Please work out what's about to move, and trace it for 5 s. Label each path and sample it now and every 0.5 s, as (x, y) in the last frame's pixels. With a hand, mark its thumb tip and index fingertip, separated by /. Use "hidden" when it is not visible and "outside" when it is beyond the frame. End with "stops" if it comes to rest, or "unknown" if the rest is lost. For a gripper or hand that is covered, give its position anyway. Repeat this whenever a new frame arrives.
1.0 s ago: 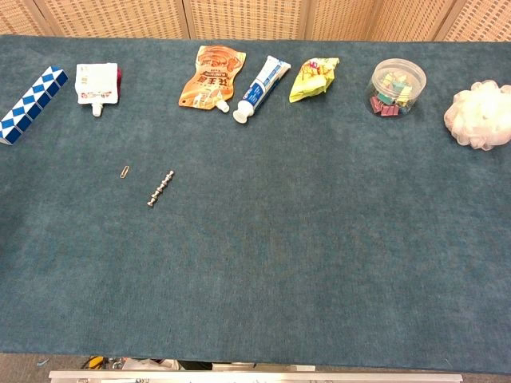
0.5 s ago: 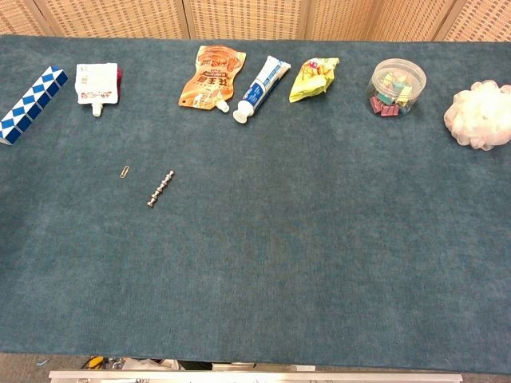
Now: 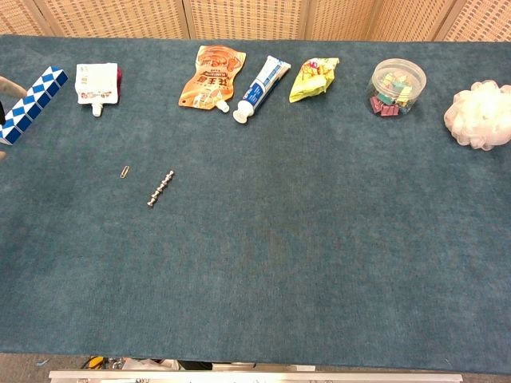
silver beaded metal rod: (161, 188) (161, 188) (161, 188) (161, 188) (161, 188) (163, 190) (169, 199) (173, 203) (175, 206) (169, 205) (164, 204)
left robot hand: (3, 154)/(25, 95) (71, 139)/(110, 134) (120, 152)/(158, 155) (132, 162)/(165, 165) (129, 167)/(157, 173) (133, 174)/(160, 180) (142, 190)/(169, 196) (139, 209)/(169, 216) (130, 211)/(161, 219) (120, 200)/(150, 207) (121, 191)/(152, 190)

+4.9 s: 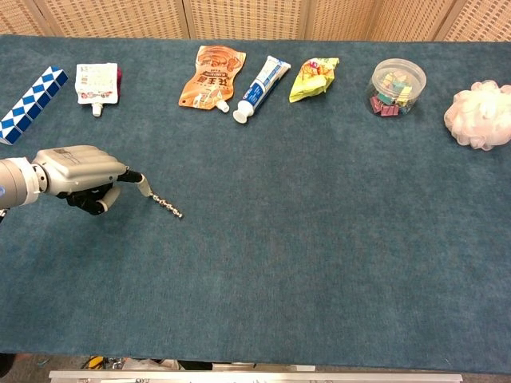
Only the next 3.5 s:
silver beaded metal rod: (164, 204) (164, 205) (164, 205) (164, 205) (164, 205) (163, 205) (162, 207) (157, 194)
left robot hand: (117, 188)/(148, 195) (136, 199)/(167, 172) (152, 209)/(171, 192) (158, 215)/(170, 203) (163, 217)/(173, 206) (165, 217)/(172, 207) (168, 214)/(172, 207) (167, 200)/(169, 194)

